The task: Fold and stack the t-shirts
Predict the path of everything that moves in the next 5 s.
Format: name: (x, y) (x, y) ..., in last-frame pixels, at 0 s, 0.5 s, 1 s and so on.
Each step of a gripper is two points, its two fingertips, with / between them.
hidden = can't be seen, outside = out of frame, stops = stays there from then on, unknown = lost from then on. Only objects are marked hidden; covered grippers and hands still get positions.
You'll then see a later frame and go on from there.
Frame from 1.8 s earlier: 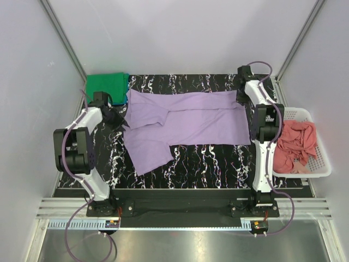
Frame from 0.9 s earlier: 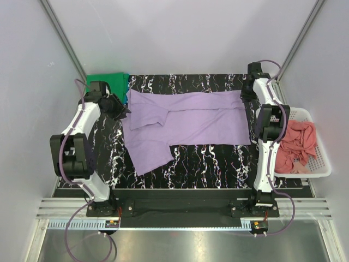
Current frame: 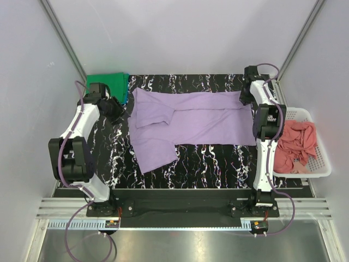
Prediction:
purple t-shirt: (184, 123) (184, 123) (184, 123) (184, 123) (185, 122) (185, 121) (186, 121) (187, 120) (187, 120) (188, 119) (189, 115)
robot's left gripper: (124, 121)/(130, 116) (131, 160)/(138, 155) (139, 180)/(145, 174) (140, 175)/(145, 170) (141, 168)/(141, 168) (140, 156)/(140, 156) (138, 150)/(138, 150) (139, 147)/(139, 147) (139, 145)/(139, 145) (138, 139)/(138, 139) (134, 125)/(134, 125)
robot's right gripper: (244, 104)/(245, 104) (232, 104)/(241, 106) (234, 127)/(243, 129) (235, 129)/(244, 131) (239, 132)/(249, 135) (245, 137)/(253, 141) (246, 141)/(252, 146) (245, 140)/(251, 145) (246, 142)/(250, 146) (249, 143)/(249, 143) (250, 123)/(250, 123)

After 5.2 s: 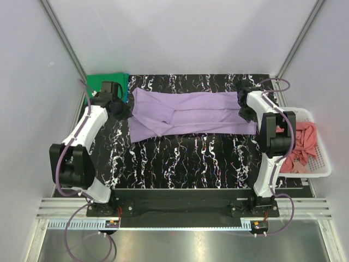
robot's left gripper: (132, 115)/(132, 115) (135, 107)/(135, 107) (137, 101)/(137, 101) (138, 102)/(138, 102) (137, 95)/(137, 95) (138, 89)/(138, 89) (131, 100)/(139, 93) (135, 126)/(143, 121) (132, 126)/(140, 122) (135, 128)/(139, 125) (133, 126)/(133, 126)
robot's right gripper: (250, 122)/(250, 122) (249, 114)/(249, 114) (246, 109)/(246, 109) (246, 112)/(246, 112) (248, 109)/(248, 109) (247, 107)/(247, 107) (241, 103)/(247, 105) (230, 95)/(236, 98) (215, 113)/(220, 115) (213, 121)/(217, 123) (213, 123)/(216, 124)

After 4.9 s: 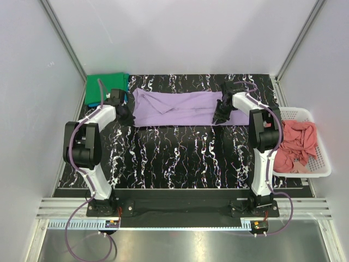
robot's left gripper: (134, 124)/(134, 124) (129, 134)/(135, 130) (149, 110)/(154, 105) (156, 113)/(161, 108) (158, 117)/(162, 113) (160, 113)/(160, 113) (167, 97)/(167, 96) (156, 101)/(164, 95) (133, 141)/(141, 135) (130, 134)/(137, 128) (134, 113)/(135, 112)
robot's right gripper: (213, 123)/(216, 124) (214, 124)/(218, 125) (211, 113)/(215, 115) (211, 111)/(216, 113) (212, 110)/(217, 112) (213, 111)/(217, 112) (214, 110)/(219, 112) (216, 108)/(221, 110) (216, 104)/(221, 106) (224, 105)/(229, 106) (230, 107)/(235, 109)

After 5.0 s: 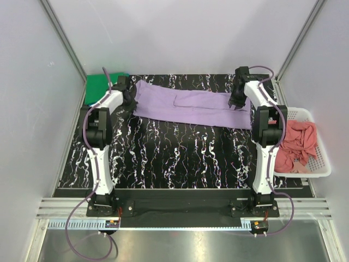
purple t-shirt: (191, 106) (189, 105) (189, 108) (187, 116) (185, 120) stops
robot's left gripper: (134, 110)/(134, 110) (126, 106)/(136, 100) (130, 115)/(138, 109) (122, 127)/(132, 120) (123, 147)/(132, 140) (128, 122)/(135, 115) (138, 107)/(144, 103) (141, 101)/(147, 97) (142, 98)/(149, 94) (149, 102)/(157, 98) (198, 157)/(206, 153)
robot's right gripper: (231, 107)/(235, 108) (235, 104)/(239, 106) (235, 117)/(239, 119) (218, 143)/(223, 145) (205, 169)/(211, 172) (203, 152)/(205, 152) (202, 147)/(203, 147) (212, 145)/(213, 145) (222, 138)/(224, 138) (224, 120)/(232, 122) (229, 113)/(238, 115)

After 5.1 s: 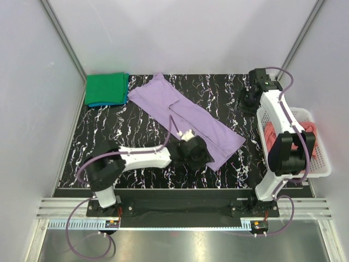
purple t-shirt: (185, 121) (185, 121) (185, 121) (185, 121) (185, 122) (184, 124) (181, 131) (179, 137) stops
robot's left gripper: (205, 164)/(213, 160) (213, 172)/(221, 166) (210, 173)/(216, 168) (211, 172)/(216, 168) (214, 170)/(214, 170) (204, 173)/(204, 173) (189, 190)/(189, 190) (188, 194)/(188, 194) (191, 193)/(191, 193) stops
robot's right gripper: (234, 113)/(243, 115) (236, 119)/(244, 122) (236, 120)/(245, 123) (236, 121)/(245, 124) (234, 123)/(244, 127) (230, 134)/(242, 139) (227, 150)/(236, 154) (223, 162)/(233, 169) (223, 152)/(232, 157) (228, 153)/(235, 149) (227, 167)/(231, 163)

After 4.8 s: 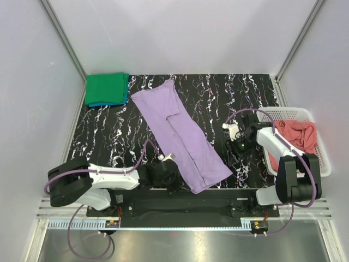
purple t-shirt: (180, 138) (180, 138) (180, 138) (179, 136) (176, 131) (173, 126) (172, 123) (171, 122) (169, 120) stops
robot's left gripper: (191, 189)/(191, 189) (192, 191)/(192, 191) (192, 191)/(192, 191) (192, 187)/(192, 187) (183, 178)/(183, 178) (172, 158)/(172, 158) (164, 148)/(164, 148) (155, 142)/(155, 142) (150, 132)/(150, 132) (149, 127)/(149, 127) (148, 120)/(148, 120)
robot's right gripper: (229, 164)/(234, 160) (225, 171)/(229, 167) (226, 172)/(230, 168) (231, 168)/(231, 168) (223, 150)/(223, 150) (210, 133)/(210, 133) (202, 125)/(202, 125) (195, 120)/(195, 120) (191, 114)/(191, 114) (188, 110)/(188, 110) (186, 104)/(186, 104)

